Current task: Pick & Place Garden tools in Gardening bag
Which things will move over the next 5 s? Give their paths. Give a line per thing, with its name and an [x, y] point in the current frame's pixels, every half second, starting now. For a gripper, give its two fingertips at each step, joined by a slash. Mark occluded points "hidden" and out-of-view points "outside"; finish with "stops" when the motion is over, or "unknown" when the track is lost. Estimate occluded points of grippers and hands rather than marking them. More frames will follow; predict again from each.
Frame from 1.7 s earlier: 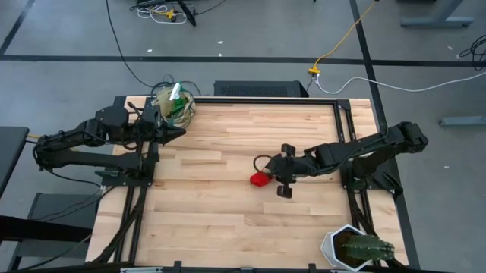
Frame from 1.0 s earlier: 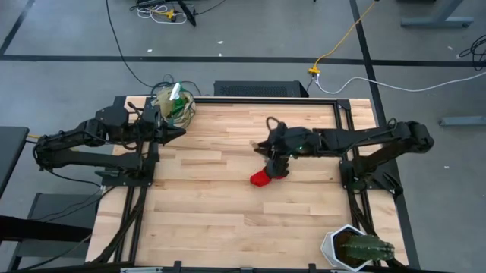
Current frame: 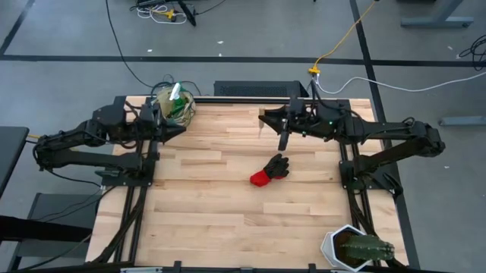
small wooden-handled garden tool: [260, 123] [260, 122] [259, 121] [259, 121] [258, 119] [257, 116] [257, 114] [249, 121] [246, 123] stops
robot's left gripper: [186, 129]/[186, 130] [186, 126]/[186, 127] [204, 124]/[204, 126] [216, 118]/[217, 127] [222, 117]/[223, 130] [223, 113]/[224, 127] [236, 112]/[237, 126] [247, 116]/[248, 130] [250, 117]/[251, 130] stops
robot's right gripper: [259, 116]/[260, 113] [259, 116]/[259, 113] [259, 115]/[259, 112] [259, 115]/[259, 112] [259, 115]/[260, 111] [257, 111]/[258, 107] [257, 109]/[258, 106] [246, 120]/[246, 117] stops

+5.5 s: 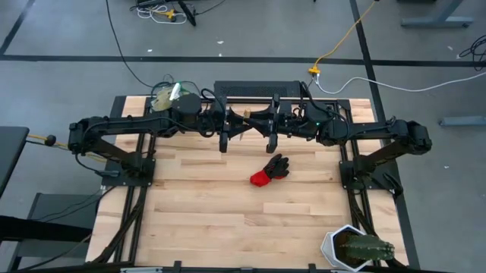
small wooden-handled garden tool: [245, 124] [241, 121] [237, 118] [232, 113] [217, 101] [202, 89] [192, 82] [187, 85] [180, 88] [173, 87] [171, 90]
robot's left gripper: [252, 122]/[252, 127] [252, 123]/[252, 127] [249, 121]/[250, 125] [241, 113]/[241, 117] [220, 98]/[220, 102] [203, 88]/[205, 91] [196, 84]/[198, 87] [192, 87]/[194, 90] [183, 90]/[186, 93] [173, 86]/[177, 88] [170, 89]/[174, 90]
robot's right gripper: [244, 119]/[245, 116] [244, 119]/[245, 116] [244, 122]/[245, 113] [245, 118]/[247, 108] [254, 112]/[254, 108] [262, 106]/[262, 106] [262, 108]/[262, 108] stops

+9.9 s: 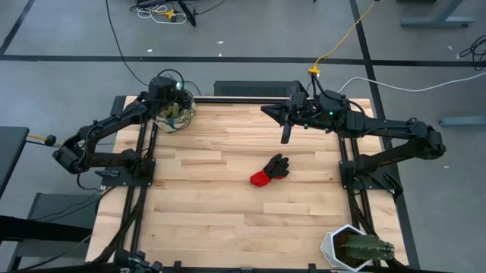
robot's left gripper: [178, 88]/[183, 91] [179, 89]/[182, 90] [179, 90]/[182, 91] [172, 88]/[175, 90] [169, 88]/[172, 89] [169, 89]/[172, 90] [167, 88]/[172, 90] [166, 86]/[174, 88] [180, 81]/[187, 84] [195, 91]/[199, 94] [205, 106]/[208, 110]

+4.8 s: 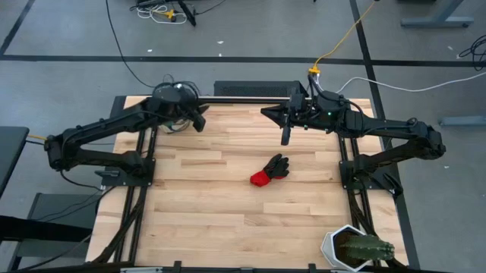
robot's left gripper: [205, 102]/[208, 106] [201, 109]/[203, 114] [194, 111]/[196, 116] stops
robot's right gripper: [261, 112]/[261, 111] [261, 119]/[262, 114] [265, 130]/[266, 122] [270, 149]/[270, 138] [279, 160]/[278, 148] [283, 167]/[281, 156] [283, 168]/[278, 158] [286, 167]/[281, 158] [285, 170]/[280, 161] [288, 164]/[284, 155] [290, 162]/[287, 152]

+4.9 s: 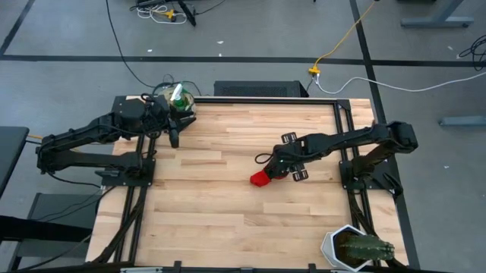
robot's right gripper: [290, 163]/[287, 153] [289, 160]/[288, 150] [285, 163]/[288, 154] [284, 155]/[292, 150] [285, 156]/[294, 154] [276, 161]/[287, 161] [276, 163]/[284, 164] [277, 163]/[282, 163] [278, 163]/[280, 163] [278, 163]/[278, 163] [271, 161]/[272, 161]

